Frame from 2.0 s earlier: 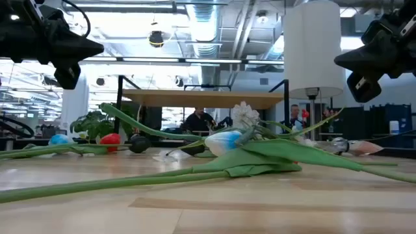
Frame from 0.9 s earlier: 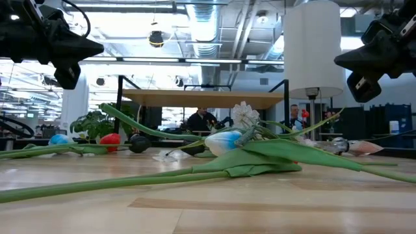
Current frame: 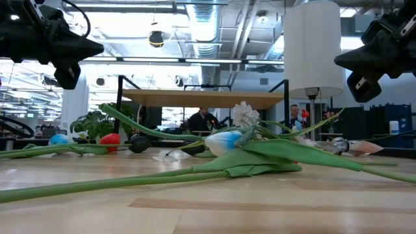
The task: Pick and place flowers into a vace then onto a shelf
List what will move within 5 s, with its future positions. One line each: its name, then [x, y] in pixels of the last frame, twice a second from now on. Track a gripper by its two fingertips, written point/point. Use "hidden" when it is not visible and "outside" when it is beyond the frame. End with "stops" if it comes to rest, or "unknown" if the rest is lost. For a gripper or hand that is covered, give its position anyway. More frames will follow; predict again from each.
robot's right gripper: [332, 69]/[332, 69] [332, 69]/[332, 69] [332, 69]/[332, 69] [331, 53]/[331, 53] [332, 44]/[332, 44] outside outside outside outside outside outside

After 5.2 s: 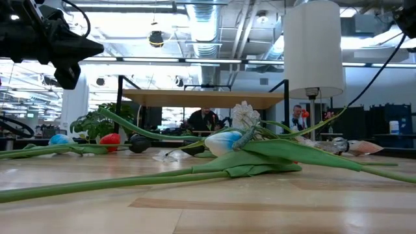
yellow glass vase: hidden hidden hidden hidden hidden [396, 84] [339, 69] [266, 49] [209, 38] [221, 57] [237, 71]
robot's right gripper: outside outside outside outside outside outside [287, 24]/[294, 38] [233, 3]/[237, 16] [214, 23]/[217, 30] [226, 50]/[231, 53] [240, 60]/[243, 62]

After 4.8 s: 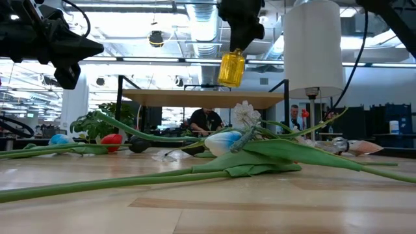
yellow glass vase: [232, 68] [245, 75] [246, 77] [248, 80] stops
robot's left gripper: [102, 49]/[102, 49] [102, 49]/[102, 49] [102, 49]/[102, 49] [102, 49]/[102, 49] [102, 49]/[102, 49] [102, 49]/[102, 49] [102, 49]/[102, 49] [102, 49]/[102, 49] [102, 48]/[102, 48] [103, 43]/[103, 43] outside
robot's right gripper: [232, 56]/[236, 58] [244, 63]/[246, 64] [246, 65]/[248, 66] [247, 71]/[248, 73] [247, 72]/[249, 74] [249, 71]/[251, 74] [251, 59]/[254, 62] [257, 3]/[261, 15] outside outside outside

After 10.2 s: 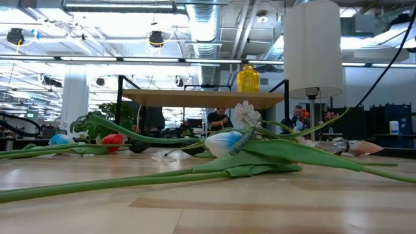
red glass vase: hidden hidden [153, 17] [185, 22] [165, 46] [161, 66] [164, 74] [164, 73] [163, 73] [162, 73] [175, 74]
robot's left gripper: outside outside outside [167, 5]/outside [158, 36]/[166, 30] [155, 60]/[164, 55] [157, 64]/[166, 60] [158, 62]/[167, 58] [155, 62]/[165, 58] [155, 62]/[165, 58] [167, 64]/[177, 59]

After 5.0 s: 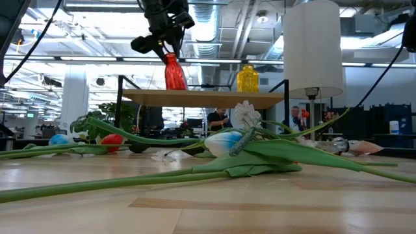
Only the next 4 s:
robot's left gripper: [167, 64]/[177, 59] [165, 66]/[174, 61] [165, 65]/[174, 61] [161, 67]/[172, 61] [164, 63]/[176, 55] [155, 67]/[168, 60] [155, 66]/[167, 59] [148, 40]/[160, 31] outside

